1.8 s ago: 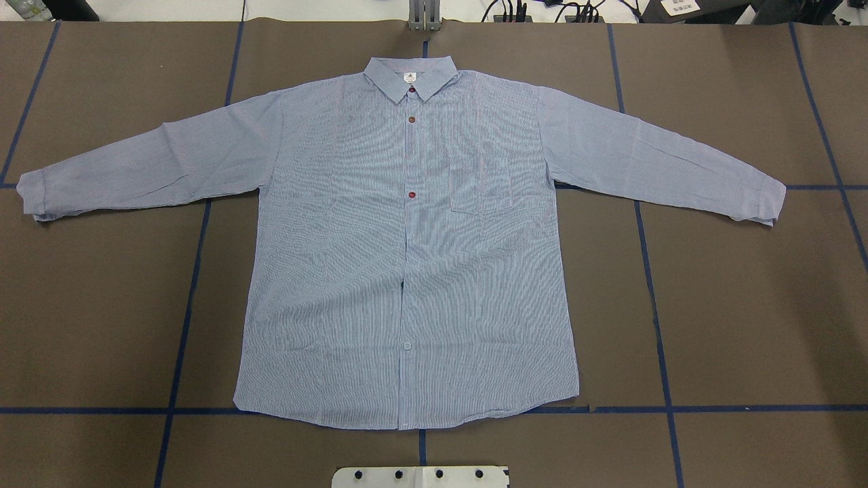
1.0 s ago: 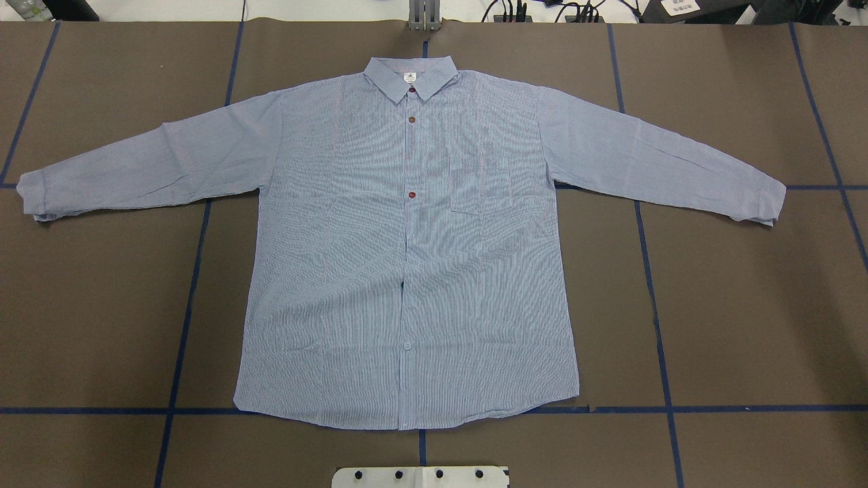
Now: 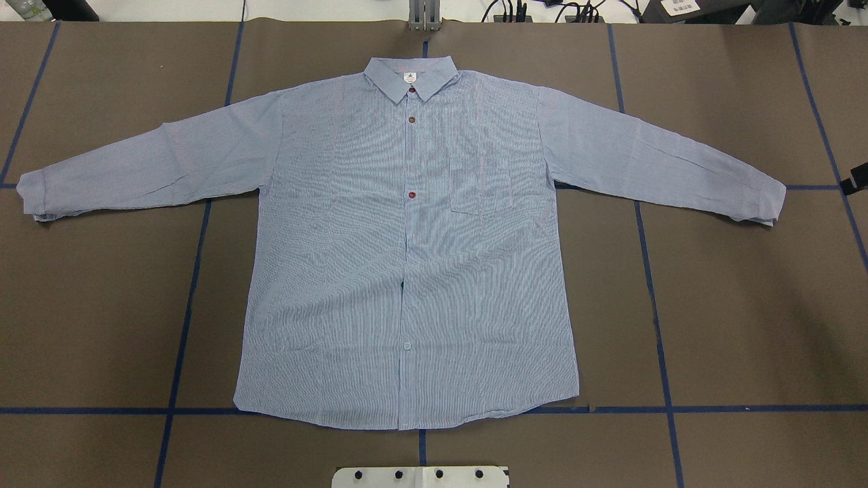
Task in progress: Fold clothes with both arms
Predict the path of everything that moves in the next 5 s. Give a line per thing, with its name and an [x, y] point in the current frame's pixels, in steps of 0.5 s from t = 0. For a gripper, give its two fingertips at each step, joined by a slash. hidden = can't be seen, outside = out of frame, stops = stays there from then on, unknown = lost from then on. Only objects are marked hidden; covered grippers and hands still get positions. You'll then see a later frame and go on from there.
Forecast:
robot's right gripper: [844, 189]/outside [786, 202]/[831, 200] [752, 229]/[792, 231] [753, 231]/[779, 232] [760, 220]/[782, 220] [767, 214]/[788, 213] [768, 215]/[788, 214] [765, 213]/[785, 213] [763, 212]/[781, 211] stops

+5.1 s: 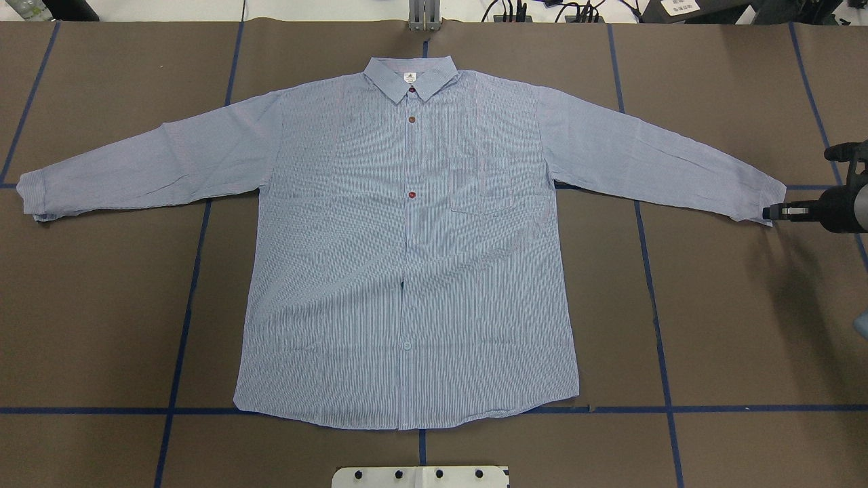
light blue striped shirt: [407, 236] [407, 236] [407, 236] [407, 236] [407, 236] [405, 236] [399, 236] [388, 238] [381, 241] stops
robot's right gripper: [764, 213]/[777, 213] [766, 215]/[779, 215] [767, 217]/[780, 217] [766, 218]/[778, 218] [771, 218]/[771, 218] [749, 201]/[750, 201] [647, 131]/[647, 131] [487, 104]/[488, 104] [374, 111]/[375, 111] [336, 149]/[337, 149] [297, 145]/[332, 144]

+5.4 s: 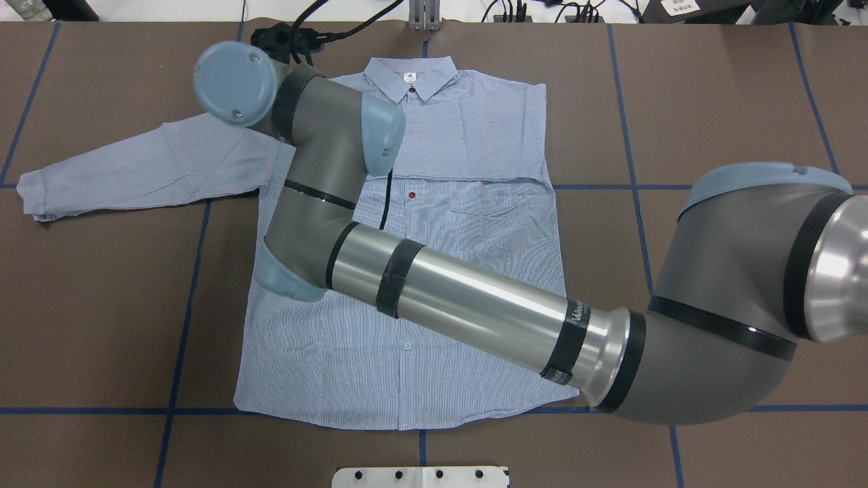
robot's left gripper: outside outside outside outside outside/[9, 188] [4, 201]/[45, 206] [22, 207]/[59, 211] [42, 209]/[65, 211] [53, 212]/[54, 213] [61, 220]/[62, 220] [88, 188]/[89, 188]
robot's right gripper: [295, 126]/[348, 126] [374, 78]/[426, 77] [529, 62]/[578, 56] [701, 103]/[749, 87] [784, 152]/[833, 131] stops

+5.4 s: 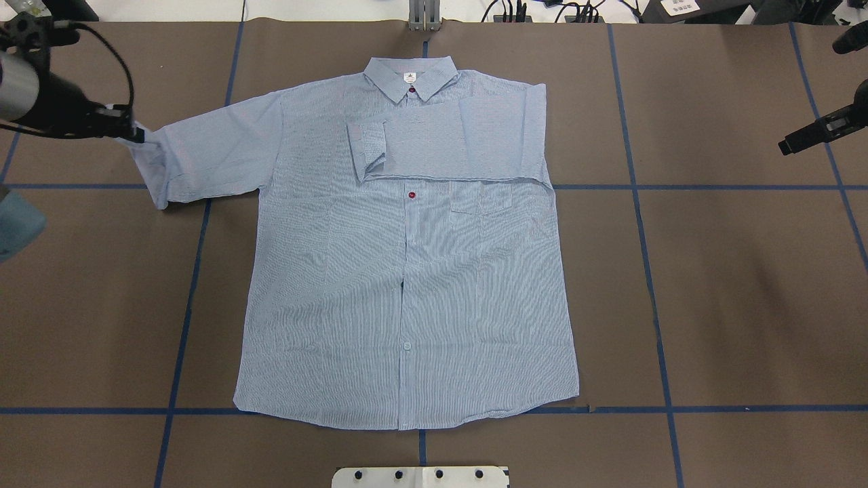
light blue striped shirt: [389, 244] [397, 246] [403, 249] stops
robot's left gripper: [144, 139]/[145, 139] [274, 128]/[274, 128] [379, 121]/[380, 121] [436, 128]/[437, 127] [457, 157]/[459, 156] [463, 178]/[509, 166] [446, 187]/[499, 177] [365, 217]/[421, 212] [273, 250]/[329, 251] [212, 285]/[266, 289] [191, 330]/[244, 335]
robot's right gripper: [784, 148]/[833, 128] [782, 147]/[832, 127] [781, 146]/[831, 127] [781, 146]/[832, 127] [781, 147]/[832, 128] [779, 148]/[829, 131] [745, 157]/[797, 148] [677, 203]/[732, 202] [617, 282]/[673, 285] [586, 330]/[642, 333] [582, 337]/[638, 340]

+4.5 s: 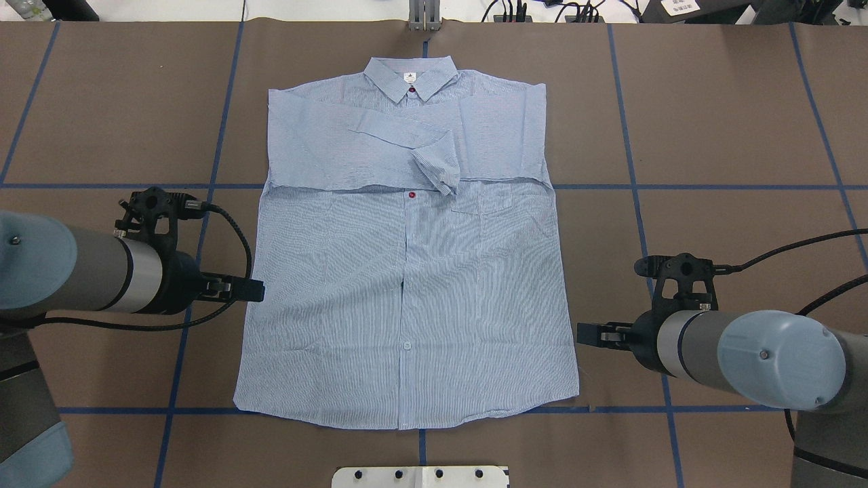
robot's left gripper: [210, 288]/[263, 293] [191, 334]/[244, 338] [194, 365]/[246, 364] [195, 371]/[246, 371] [218, 376]/[265, 377] [234, 377]/[265, 378] [232, 386]/[262, 386] [234, 393]/[260, 394] [240, 398]/[256, 398] [251, 403]/[251, 403] [253, 402]/[253, 402]
robot's right gripper: [585, 331]/[641, 334] [582, 337]/[638, 340] [580, 338]/[636, 341] [578, 338]/[634, 340] [578, 338]/[634, 340] [578, 337]/[634, 340] [578, 338]/[634, 340] [579, 338]/[635, 340] [580, 338]/[636, 341] [589, 349]/[644, 351] [592, 367]/[644, 370]

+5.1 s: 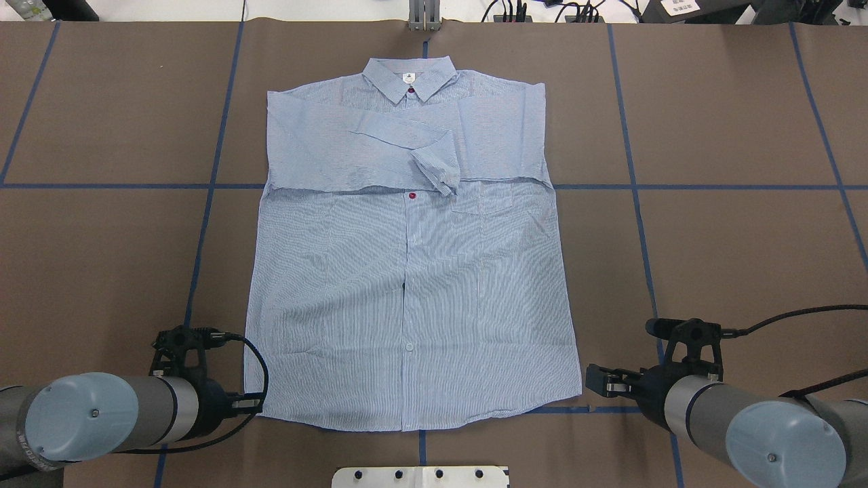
light blue striped shirt: [410, 253] [410, 253] [411, 253] [411, 253] [411, 254] [412, 264] [416, 291] [419, 318] [415, 306] [412, 262] [412, 244]
robot's left gripper: [253, 402]/[254, 402] [256, 402]/[257, 402] [257, 402]/[258, 402] [257, 402]/[258, 402] [257, 403]/[258, 403] [258, 403]/[259, 403] [259, 422]/[259, 422] [233, 468]/[234, 468] [255, 404]/[256, 404] [266, 278]/[267, 278] [258, 215]/[259, 214]
robot's right gripper: [591, 370]/[641, 374] [589, 386]/[617, 390] [577, 387]/[597, 390] [568, 388]/[587, 391] [569, 390]/[581, 392] [573, 397]/[573, 397] [578, 407]/[578, 407] [629, 429]/[629, 429] [589, 339]/[589, 339] [573, 243]/[574, 243] [559, 178]/[560, 178]

